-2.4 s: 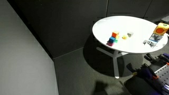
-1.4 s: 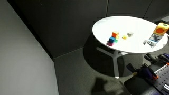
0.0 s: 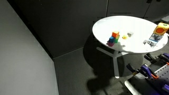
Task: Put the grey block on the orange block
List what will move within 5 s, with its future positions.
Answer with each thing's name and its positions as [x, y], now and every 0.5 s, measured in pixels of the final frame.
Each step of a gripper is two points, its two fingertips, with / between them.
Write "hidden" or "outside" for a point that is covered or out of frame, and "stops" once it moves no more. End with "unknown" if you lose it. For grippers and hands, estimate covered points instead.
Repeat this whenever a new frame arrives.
gripper: [158, 2]/[149, 4] [157, 4]/[147, 6] [156, 4]/[147, 6] [152, 11]/[143, 13] [147, 14]/[138, 17] [144, 18]/[136, 20] [142, 23]/[135, 25] [142, 25]/[135, 27] [141, 26]/[135, 28] [142, 26]/[135, 29] [139, 26]/[133, 28]

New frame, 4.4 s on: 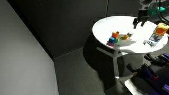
gripper: [142, 26]/[135, 29] [140, 26]/[133, 28] [136, 26]/[129, 28] [134, 27]/[128, 28] [134, 28]/[128, 29] [133, 30]/[128, 31] [132, 31]/[127, 32] [132, 31]/[127, 33] [132, 32]/[127, 33] stops

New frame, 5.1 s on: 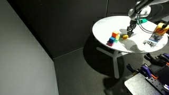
grey block: [130, 34] [130, 32] [131, 28] [130, 24] [130, 24] [130, 24] [129, 25] [129, 26] [129, 26] [128, 27] [126, 27]
gripper: [131, 32]/[128, 33] [131, 30]/[128, 31] [132, 26]/[129, 27] [131, 22]/[128, 24] [131, 21]/[127, 22] [131, 21]/[127, 23] [131, 23]/[127, 24] [130, 24]/[126, 25] [130, 24]/[126, 25] [129, 24]/[125, 26] [127, 25]/[123, 26]

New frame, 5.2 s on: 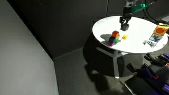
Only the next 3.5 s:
grey block: [125, 27] [122, 28] [120, 29] [119, 30] stops
gripper: [126, 25]/[122, 26] [123, 26]/[120, 28] [120, 26]/[117, 28] [119, 27]/[116, 29] [119, 27]/[115, 30] [120, 26]/[115, 29] [120, 24]/[115, 26] [123, 21]/[117, 23]

